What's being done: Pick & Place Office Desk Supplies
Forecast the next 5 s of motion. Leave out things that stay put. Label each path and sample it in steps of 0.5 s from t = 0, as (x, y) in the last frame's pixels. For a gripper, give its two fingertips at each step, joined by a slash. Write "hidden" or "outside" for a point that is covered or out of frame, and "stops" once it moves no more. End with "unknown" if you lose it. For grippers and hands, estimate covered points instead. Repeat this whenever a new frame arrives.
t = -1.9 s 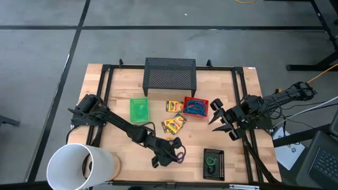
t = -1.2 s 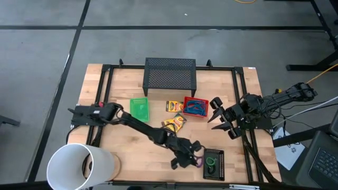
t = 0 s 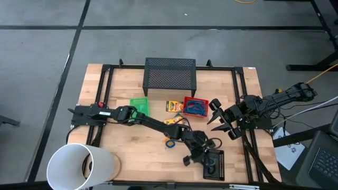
yellow coiled cord: (168, 141) (168, 141) (168, 141) hidden hidden hidden hidden hidden hidden hidden (175, 153)
robot's left gripper: (212, 159)/(208, 162) (202, 159)/(197, 162) (196, 158)/(192, 161) (184, 146)/(181, 150) (174, 135)/(172, 138) (175, 136)/(173, 139) (175, 140)/(175, 140) (179, 143)/(179, 144) (180, 143)/(176, 146) (178, 141)/(175, 144) (176, 144)/(176, 144)
robot's right gripper: (211, 130)/(207, 124) (215, 132)/(211, 126) (225, 128)/(221, 122) (211, 108)/(211, 104) (211, 104)/(212, 99) stops

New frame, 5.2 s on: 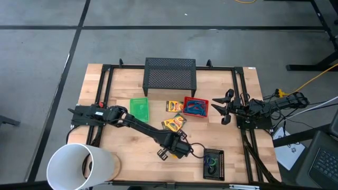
robot's left gripper: (176, 143)/(176, 143) (175, 143)/(172, 146) (175, 141)/(173, 145) (175, 140)/(175, 141) (182, 133)/(182, 134) (197, 146)/(197, 146) (208, 156)/(207, 156) (214, 153)/(214, 153) (214, 154)/(214, 155) (215, 153)/(213, 157) (212, 152)/(208, 156)

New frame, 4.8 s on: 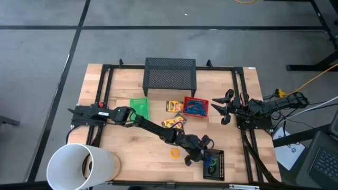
yellow coiled cord: (175, 153) (175, 153) (175, 153) (175, 153) hidden hidden hidden hidden (202, 159) (209, 162) (213, 162)
robot's left gripper: (213, 152)/(209, 157) (211, 154)/(207, 158) (209, 148)/(204, 151) (187, 143)/(183, 148) (170, 145)/(166, 149) (173, 147)/(170, 152) (175, 148)/(172, 152) (174, 151)/(173, 151) (196, 156)/(195, 156) (208, 161)/(208, 161) (213, 159)/(212, 160)

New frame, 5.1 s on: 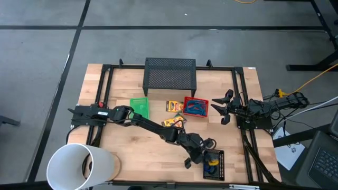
yellow coiled cord: (213, 162) (210, 168) (209, 172) stops
robot's left gripper: (213, 159)/(211, 161) (216, 154)/(211, 159) (199, 141)/(197, 144) (171, 145)/(168, 149) (157, 134)/(155, 137) (158, 125)/(157, 128) (161, 122)/(160, 126) (167, 120)/(167, 124) (170, 116)/(169, 120) (171, 122)/(170, 126) (173, 126)/(171, 129)
robot's right gripper: (211, 104)/(212, 100) (211, 104)/(212, 99) (214, 105)/(214, 101) (226, 117)/(223, 111) (205, 112)/(205, 107) (182, 107)/(184, 102) (173, 121)/(175, 116) (178, 126)/(180, 121) (178, 132)/(180, 128) stops

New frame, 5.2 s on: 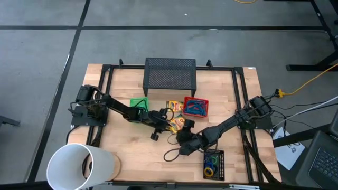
yellow crayon box: (172, 126) (172, 126) (172, 126) (172, 126) (172, 127) (172, 127) (171, 128) (164, 124) (157, 120) (142, 112) (136, 105)
robot's left gripper: (173, 125)/(172, 128) (172, 124)/(171, 128) (172, 124)/(171, 128) (172, 127)/(171, 130) (172, 127)/(170, 131) (174, 130)/(173, 133) (167, 127)/(166, 130) (157, 117)/(157, 119) (148, 107)/(148, 109) (138, 100)/(138, 102) (131, 97)/(131, 98)
robot's right gripper: (176, 137)/(178, 131) (177, 138)/(177, 131) (176, 134)/(176, 128) (176, 129)/(177, 123) (176, 126)/(176, 123) (175, 127)/(175, 126) (170, 131)/(171, 129) (168, 129)/(168, 128) (159, 124)/(160, 122) (139, 113)/(140, 111) (134, 106)/(134, 104)

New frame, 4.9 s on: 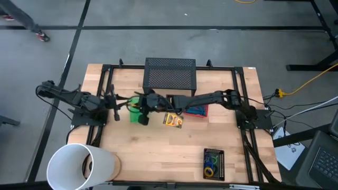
yellow crayon box: (136, 105) (136, 106) (137, 109) (138, 112) (139, 115) (140, 113) stops
robot's left gripper: (132, 98)/(133, 100) (129, 94)/(130, 96) (130, 95)/(130, 97) (130, 96)/(130, 98) (130, 97)/(130, 98) (130, 96)/(130, 98) (133, 106)/(133, 107) (140, 115)/(139, 116) (144, 118)/(143, 119) stops
robot's right gripper: (133, 106)/(134, 105) (136, 107)/(137, 106) (137, 107)/(137, 107) (135, 110)/(136, 109) (135, 112)/(137, 108) (134, 104)/(137, 99) (137, 122)/(135, 116) (150, 156)/(148, 149) (160, 153)/(160, 151) (167, 136)/(167, 136) (168, 129)/(168, 129)

